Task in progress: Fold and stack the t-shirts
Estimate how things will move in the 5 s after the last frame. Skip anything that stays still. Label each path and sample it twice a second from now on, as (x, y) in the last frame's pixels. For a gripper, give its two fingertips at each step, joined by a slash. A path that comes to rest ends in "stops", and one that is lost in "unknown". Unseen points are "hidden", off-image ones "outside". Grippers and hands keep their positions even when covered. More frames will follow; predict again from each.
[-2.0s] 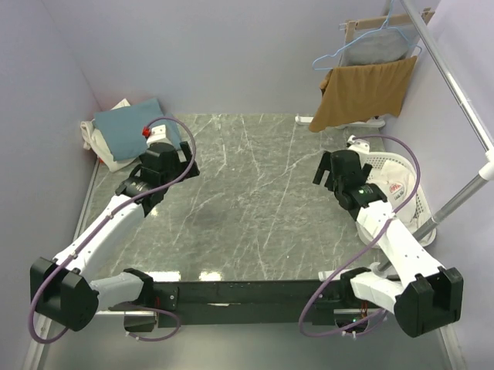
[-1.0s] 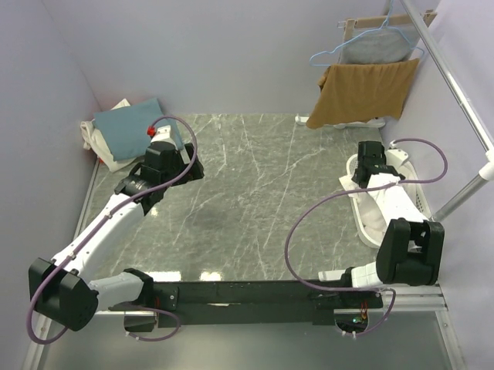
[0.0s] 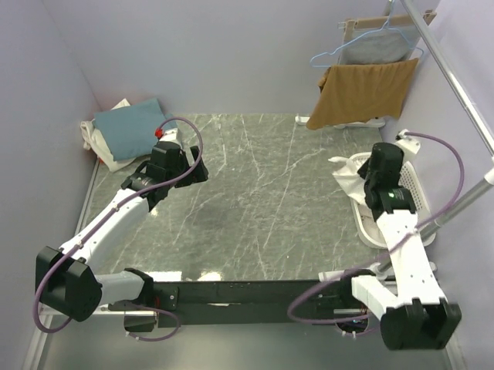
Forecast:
white Coca-Cola t-shirt: (374, 193) (340, 176) (307, 162) (261, 198) (247, 220) (247, 220) (247, 220) (248, 220) (248, 218) stops
robot's left gripper: (181, 177)/(207, 171) (182, 176)/(207, 171) (182, 175)/(207, 169) (161, 171)/(187, 160) (179, 192)/(202, 185) (182, 228)/(206, 220) (187, 229)/(207, 221) (199, 224)/(199, 224) (203, 169)/(203, 169) stops
robot's right gripper: (372, 164)/(372, 164) (356, 121)/(356, 121) (337, 77)/(337, 77) (267, 129)/(267, 129) (268, 144)/(280, 145) (261, 171)/(283, 172) (244, 190)/(261, 190) (250, 173)/(250, 173) (240, 196)/(254, 194) (230, 203)/(247, 193) (231, 213)/(244, 196)

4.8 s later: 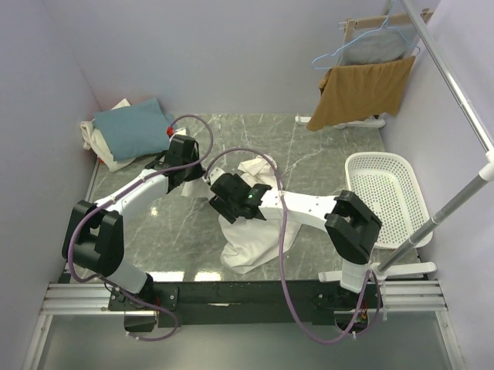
white Coca-Cola t-shirt: (249, 216) (249, 216) (249, 215) (258, 205) (261, 182) (263, 167) (294, 165) (291, 158) (259, 196) (246, 213) (243, 217)
robot's left gripper: (202, 171)/(202, 171) (203, 171)/(203, 171) (199, 169)/(199, 169) (181, 166)/(204, 157) (188, 187)/(211, 178) (188, 183)/(210, 174) (187, 181)/(209, 172) (182, 180)/(204, 170) (182, 182)/(204, 172) (195, 210)/(216, 203) (200, 186)/(222, 179)
robot's right gripper: (231, 212)/(245, 196) (224, 208)/(237, 191) (222, 191)/(222, 191) (261, 144)/(261, 144) (286, 70)/(286, 70) (273, 76)/(273, 76) (342, 59)/(342, 59) (220, 88)/(220, 88) (307, 109)/(307, 109) (296, 184)/(296, 184) (296, 190)/(296, 190)

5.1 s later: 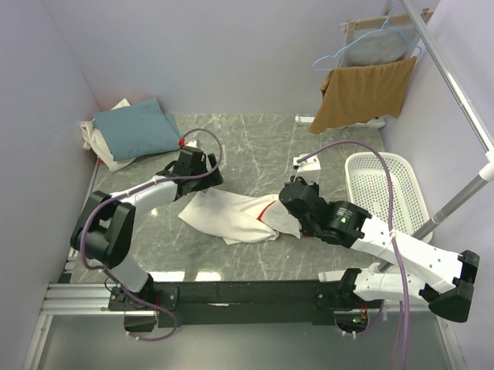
white Coca-Cola t-shirt: (243, 217) (244, 217) (244, 217) (244, 216) (246, 215) (248, 214) (252, 193) (246, 202) (237, 205) (232, 198) (232, 210)
robot's left gripper: (200, 185)/(222, 179) (206, 190)/(223, 187) (209, 190)/(229, 187) (210, 187)/(230, 186) (214, 187)/(235, 188) (225, 185)/(225, 185) (170, 134)/(170, 134) (174, 172)/(174, 172) (151, 179)/(151, 179) (75, 157)/(75, 157) (114, 163)/(114, 163)
robot's right gripper: (295, 191)/(295, 191) (295, 192)/(295, 192) (295, 193)/(295, 193) (293, 194)/(293, 194) (292, 195)/(292, 195) (293, 195)/(293, 195) (334, 173)/(334, 173) (320, 175)/(320, 175) (340, 180)/(340, 180) (388, 134)/(388, 134) (334, 102)/(334, 102)

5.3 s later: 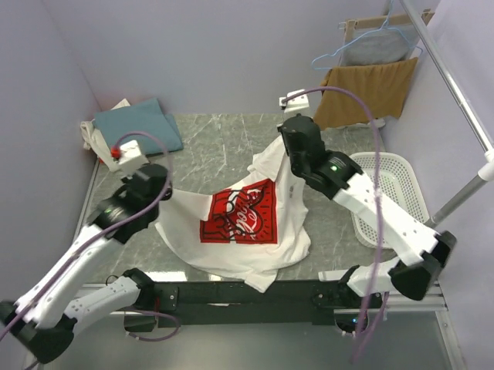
white Coca-Cola t-shirt: (239, 222) (241, 222) (240, 225) (237, 225) (237, 225) (237, 225) (233, 221) (228, 216) stops
robot's left gripper: (155, 179)/(155, 179) (162, 194)/(162, 194) (165, 233)/(186, 218) (161, 201)/(183, 186) (160, 203)/(181, 190) (175, 201)/(184, 196) (180, 170)/(180, 170) (175, 158)/(175, 158) (175, 159)/(175, 159) (174, 159)/(174, 159) (167, 149)/(167, 149)
robot's right gripper: (299, 131)/(299, 131) (298, 154)/(298, 154) (293, 215)/(302, 214) (291, 186)/(303, 186) (293, 189)/(304, 189) (297, 188)/(309, 188) (292, 191)/(302, 191) (259, 203)/(270, 198) (263, 211)/(273, 203) (279, 197)/(279, 197) (300, 154)/(310, 153)

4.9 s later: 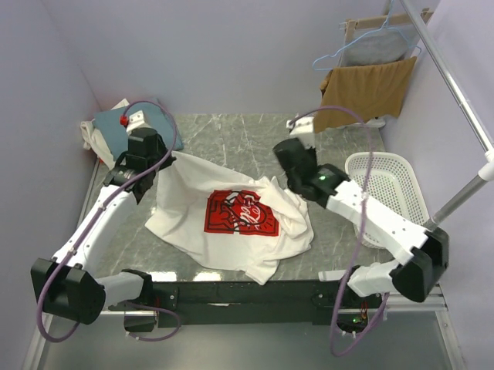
white Coca-Cola t-shirt: (228, 217) (228, 217) (228, 217) (228, 217) (228, 217) (228, 215) (232, 207) (244, 201) (244, 209) (237, 207) (232, 210)
robot's left gripper: (169, 152)/(169, 152) (168, 152)/(168, 152) (168, 153)/(168, 153) (168, 153)/(168, 153) (168, 153)/(168, 153) (168, 154)/(168, 154) (161, 148)/(161, 148) (130, 148)/(130, 148) (162, 156)/(162, 156) (169, 150)/(169, 150) (170, 169)/(170, 169)
robot's right gripper: (305, 160)/(305, 160) (266, 198)/(279, 191) (258, 211)/(270, 203) (272, 207)/(277, 203) (272, 199)/(282, 194) (279, 193)/(279, 193) (342, 148)/(342, 148) (391, 144)/(391, 144) (321, 111)/(321, 111) (296, 114)/(296, 114) (298, 163)/(298, 163)

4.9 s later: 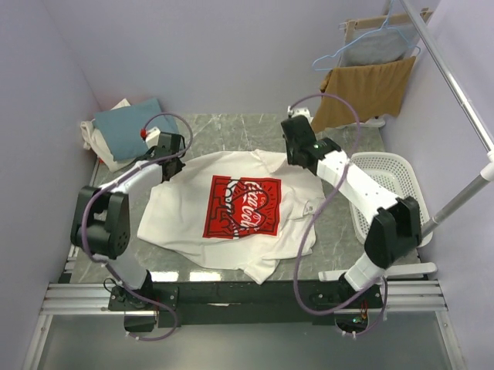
white Coca-Cola t-shirt: (232, 208) (230, 219) (230, 221) stops
robot's left gripper: (173, 168)/(173, 168) (156, 193)/(156, 193) (148, 201)/(167, 187) (154, 194)/(169, 184) (162, 177)/(162, 177) (150, 204)/(157, 198) (148, 196)/(168, 178) (176, 193)/(194, 179) (174, 192)/(191, 181) (168, 194)/(186, 182) (154, 187)/(175, 172)
robot's right gripper: (297, 156)/(297, 156) (304, 196)/(304, 196) (306, 201)/(311, 201) (304, 199)/(310, 199) (304, 200)/(304, 200) (304, 219)/(304, 219) (303, 202)/(308, 202) (283, 187)/(290, 186) (282, 203)/(282, 203) (294, 212)/(304, 211) (309, 187)/(319, 190)

